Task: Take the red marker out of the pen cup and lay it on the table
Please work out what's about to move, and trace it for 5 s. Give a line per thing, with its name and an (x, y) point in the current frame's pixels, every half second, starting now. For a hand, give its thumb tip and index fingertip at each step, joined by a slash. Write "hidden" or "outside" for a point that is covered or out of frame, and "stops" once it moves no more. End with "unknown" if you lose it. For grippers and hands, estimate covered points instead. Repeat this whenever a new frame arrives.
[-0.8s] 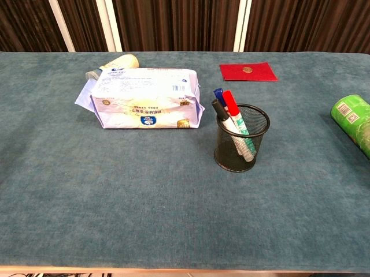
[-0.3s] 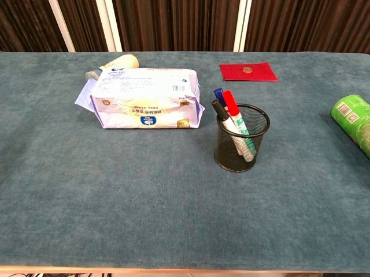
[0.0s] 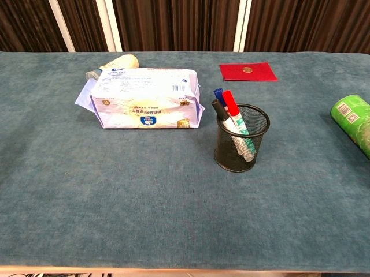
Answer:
red-capped marker: (240, 122) (240, 122) (240, 122) (240, 122) (240, 122) (240, 123) (240, 125) (242, 120) (252, 94) (311, 52) (352, 78)
five-fingered robot hand with orange thumb: outside outside outside (294, 100)/(281, 79) (249, 99)/(240, 85) (239, 108)/(233, 95) (231, 114)/(230, 101) (233, 109)/(235, 95) (248, 80)/(251, 60) (314, 25)/(318, 14) (354, 57)/(356, 48)

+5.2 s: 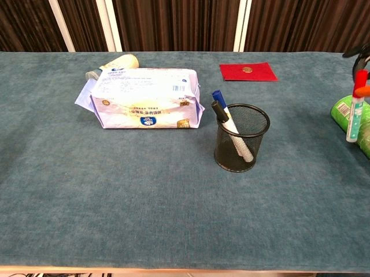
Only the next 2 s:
red-capped marker: (357, 106) (320, 125) (291, 138) stops
five-fingered robot hand with orange thumb: (356, 92)/(356, 80) (330, 108)/(320, 87) (335, 91)/(321, 39) outside outside

